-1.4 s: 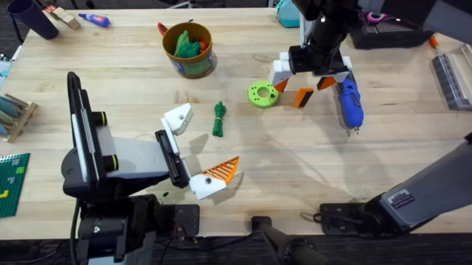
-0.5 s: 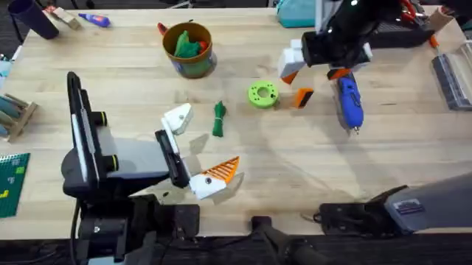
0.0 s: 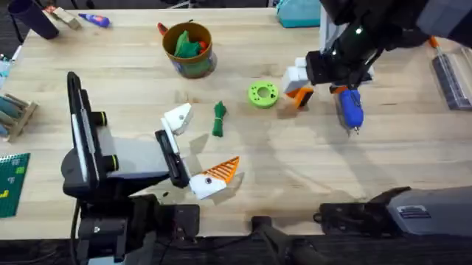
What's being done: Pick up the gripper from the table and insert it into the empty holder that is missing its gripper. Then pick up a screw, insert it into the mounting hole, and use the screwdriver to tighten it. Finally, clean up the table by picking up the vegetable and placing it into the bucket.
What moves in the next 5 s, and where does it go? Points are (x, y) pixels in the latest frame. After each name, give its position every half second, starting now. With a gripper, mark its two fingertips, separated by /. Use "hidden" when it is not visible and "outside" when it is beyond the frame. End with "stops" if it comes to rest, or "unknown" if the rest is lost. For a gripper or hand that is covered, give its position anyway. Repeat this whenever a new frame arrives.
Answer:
orange gripper finger with black pad: (303, 98) (303, 98) (303, 98) (303, 98) (303, 98) (308, 95) (311, 73) (297, 45) (266, 44) (248, 73) (231, 101)
robot's right gripper: (296, 92)/(331, 89) (300, 91)/(333, 90) (295, 94)/(326, 93) (298, 93)/(317, 92) (308, 92)/(308, 92) (310, 96)/(310, 96) (320, 68)/(320, 68) (310, 35)/(310, 35) (273, 39)/(273, 39) (249, 63)/(249, 63) (239, 100)/(239, 100)

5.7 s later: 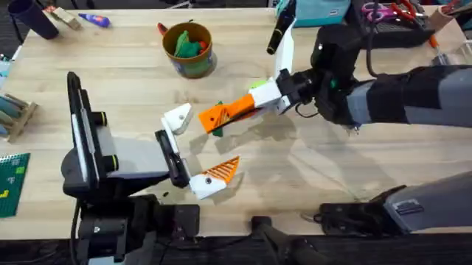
orange gripper finger with black pad: (218, 117) (215, 121) (214, 121) (210, 122) (208, 121) (207, 120) (205, 119) (203, 120) (199, 117) (195, 117) (194, 117)
robot's right gripper: (231, 112)/(231, 112) (228, 116)/(228, 116) (226, 116)/(226, 116) (222, 117)/(222, 117) (221, 115)/(221, 115) (220, 115)/(220, 115) (217, 114)/(217, 114) (214, 116)/(214, 116) (210, 112)/(210, 112) (204, 112)/(204, 112) (202, 113)/(202, 113)

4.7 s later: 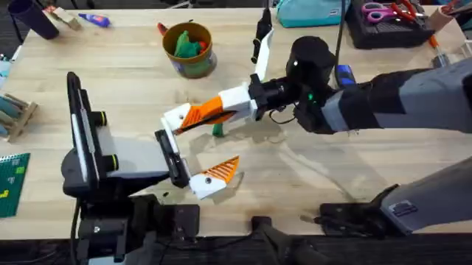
robot's right gripper: (203, 113)/(203, 113) (202, 113)/(202, 113) (201, 112)/(201, 112) (201, 112)/(201, 112) (203, 113)/(203, 113) (203, 113)/(203, 113) (200, 108)/(200, 108) (199, 108)/(199, 108) (196, 100)/(200, 109) (196, 97)/(201, 110) (206, 81)/(215, 94)

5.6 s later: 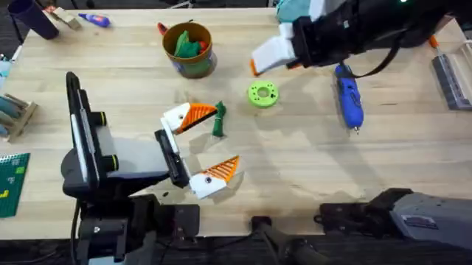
robot's right gripper: (259, 68)/(286, 63) (270, 94)/(289, 84) (268, 97)/(280, 90) (268, 97)/(277, 92) (271, 95)/(274, 93) (273, 94)/(273, 94) (273, 90)/(273, 90) (283, 42)/(283, 42) (225, 55)/(225, 55) (195, 78)/(195, 78) (182, 93)/(182, 93)

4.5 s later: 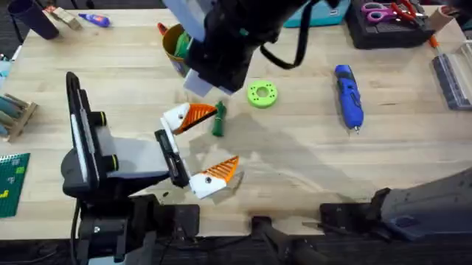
robot's right gripper: (195, 78)/(195, 78) (182, 93)/(182, 93) (184, 106)/(184, 106) (181, 105)/(181, 105) (182, 100)/(182, 100) (183, 107)/(183, 107) (180, 108)/(180, 108) (180, 108)/(180, 108) (181, 111)/(181, 111) stops

